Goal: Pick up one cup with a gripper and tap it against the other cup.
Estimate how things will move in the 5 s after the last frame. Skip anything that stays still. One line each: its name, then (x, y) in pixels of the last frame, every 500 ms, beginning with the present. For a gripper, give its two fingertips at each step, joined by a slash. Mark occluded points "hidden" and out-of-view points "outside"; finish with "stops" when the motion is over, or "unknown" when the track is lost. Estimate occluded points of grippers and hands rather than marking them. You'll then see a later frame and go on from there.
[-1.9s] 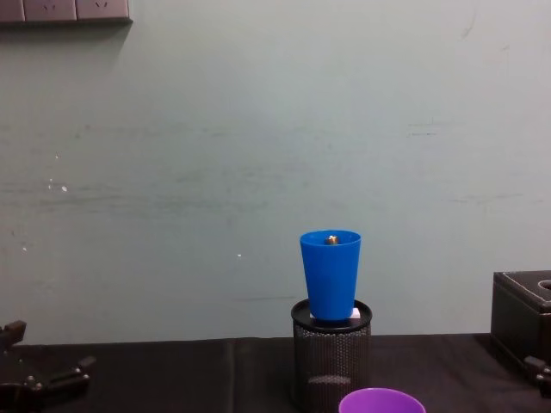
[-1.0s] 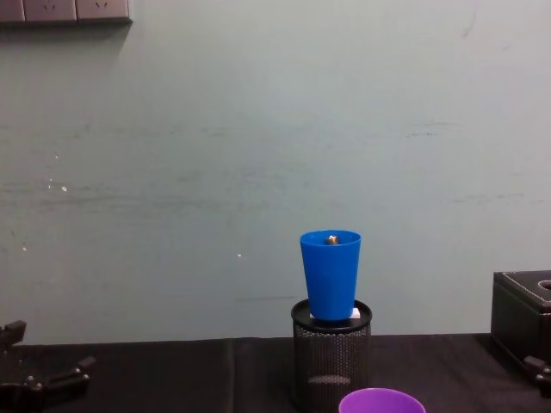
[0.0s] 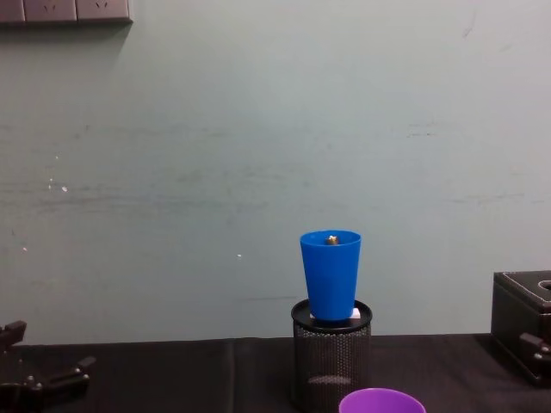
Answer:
purple plastic cup: (381, 408) (381, 408) (381, 408) (381, 408) (381, 408) (381, 408) (379, 408) (376, 402) (368, 364) (351, 306) (348, 303)
robot's right gripper: (526, 344)/outside outside/(521, 392) outside outside/(419, 401) outside/(395, 407) outside/(386, 401) outside/(381, 404) outside/(379, 405) (331, 342)/(368, 318) (314, 278)/(352, 260) (313, 278)/(351, 260)

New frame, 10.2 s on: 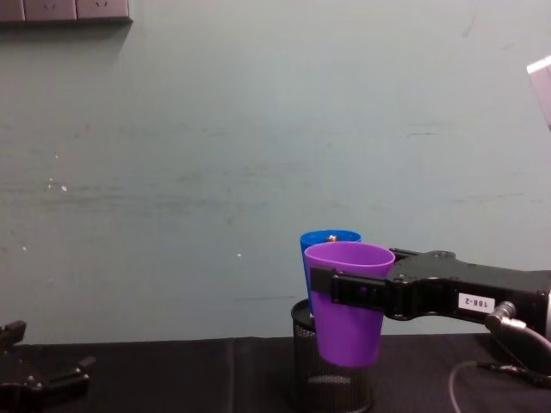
purple plastic cup: (349, 303) (349, 303) (349, 303) (349, 303) (347, 303) (344, 302) (342, 299) (339, 295) (342, 286) (343, 275) (346, 264)
robot's right gripper: (314, 278)/(351, 260) (313, 278)/(351, 260) (313, 278)/(351, 260) (313, 278)/(351, 260) (314, 278)/(351, 260) (301, 290)/(338, 273) (305, 290)/(342, 275) (306, 275)/(343, 260) (312, 264)/(348, 251) (312, 252)/(348, 241) (318, 241)/(353, 232)

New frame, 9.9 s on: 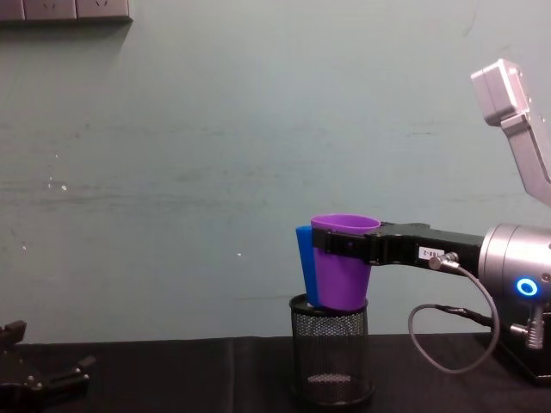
purple plastic cup: (344, 262) (344, 262) (344, 262) (345, 265) (350, 281) (362, 319) (376, 388) (376, 403) stops
robot's right gripper: (316, 237)/(350, 229) (316, 237)/(350, 229) (316, 237)/(350, 229) (316, 245)/(351, 236) (317, 246)/(354, 233) (326, 302)/(365, 282) (340, 394)/(382, 367) outside/(381, 396) outside/(386, 393) (332, 388)/(391, 351) (405, 301)/(474, 282)

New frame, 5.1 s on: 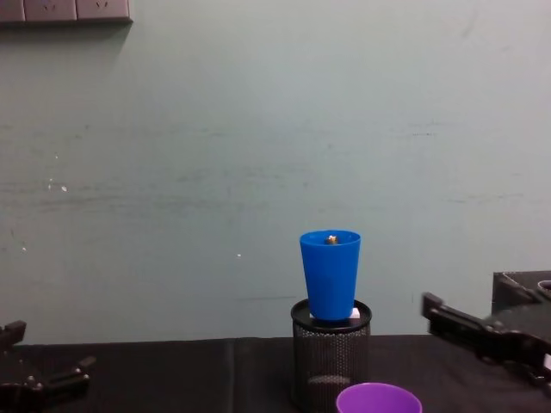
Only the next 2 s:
robot's right gripper: (428, 305)/(500, 290) (462, 321)/(539, 308) stops

